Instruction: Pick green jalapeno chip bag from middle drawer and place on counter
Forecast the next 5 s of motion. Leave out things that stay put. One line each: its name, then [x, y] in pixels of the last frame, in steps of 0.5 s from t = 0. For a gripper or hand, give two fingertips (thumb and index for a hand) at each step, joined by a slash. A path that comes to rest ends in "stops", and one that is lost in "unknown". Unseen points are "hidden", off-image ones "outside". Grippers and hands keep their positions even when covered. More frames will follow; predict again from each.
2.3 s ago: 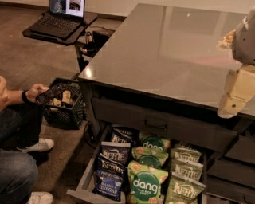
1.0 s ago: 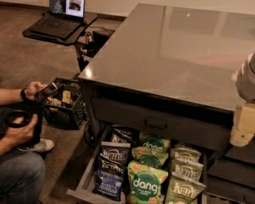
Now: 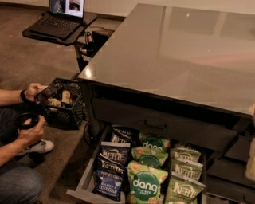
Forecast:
robot gripper: [248, 175]/[253, 179] outside outside [247, 202]/[253, 202] [240, 202]/[250, 202] [228, 202]/[239, 202] [213, 202]/[224, 202] [200, 202]/[209, 202] [192, 202]/[200, 202] [186, 202]/[194, 202] [182, 202]/[189, 202]
human hand on the left: [28, 121]/[41, 116] [15, 113]/[29, 107] [2, 106]/[17, 98] [11, 105]/[25, 98] [14, 105]/[28, 98] [16, 103]/[31, 96] [20, 101]/[34, 95] [25, 103]/[38, 97] [32, 105]/[45, 100] [36, 106]/[49, 102] [37, 106]/[50, 102]

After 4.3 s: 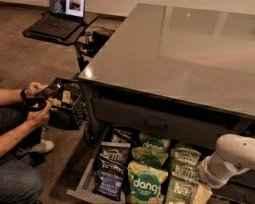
green jalapeno chip bag: [182, 197] [182, 197] [182, 197] [182, 197] [182, 197] [181, 198] [180, 196] [180, 192] [181, 185] [182, 181] [190, 186]
robot gripper: [187, 202]/[195, 202] [184, 202]/[191, 202] [182, 202]/[188, 202] [180, 202]/[186, 202] [178, 200]/[182, 202] [181, 196]/[184, 200] [182, 191]/[185, 194] [182, 183]/[185, 186] [182, 176]/[185, 178] [184, 173]/[187, 176] [193, 182]/[196, 185]
human hand on the left: [36, 106]/[49, 102] [37, 106]/[50, 102] [38, 107]/[50, 104] [36, 109]/[48, 106] [29, 111]/[42, 108] [26, 112]/[39, 109] [12, 113]/[25, 109] [0, 112]/[9, 109] outside outside [2, 102]/[16, 98]

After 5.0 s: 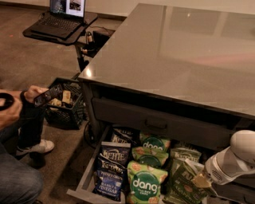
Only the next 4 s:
green jalapeno chip bag: [190, 186] [193, 187] [196, 190] [198, 193] [197, 194] [190, 192] [178, 187] [170, 181] [161, 177]
robot gripper: [193, 182]/[196, 185] [195, 183]/[198, 186] [200, 187]/[203, 191] [203, 192]/[207, 196] [203, 193]/[206, 198] [195, 191]/[199, 196] [179, 184]/[182, 189] [168, 177]/[172, 181] [159, 173]/[163, 177]
human hand on the left: [2, 102]/[16, 98] outside outside outside outside outside [0, 72]/[4, 72] [0, 73]/[4, 74] [0, 80]/[5, 83]

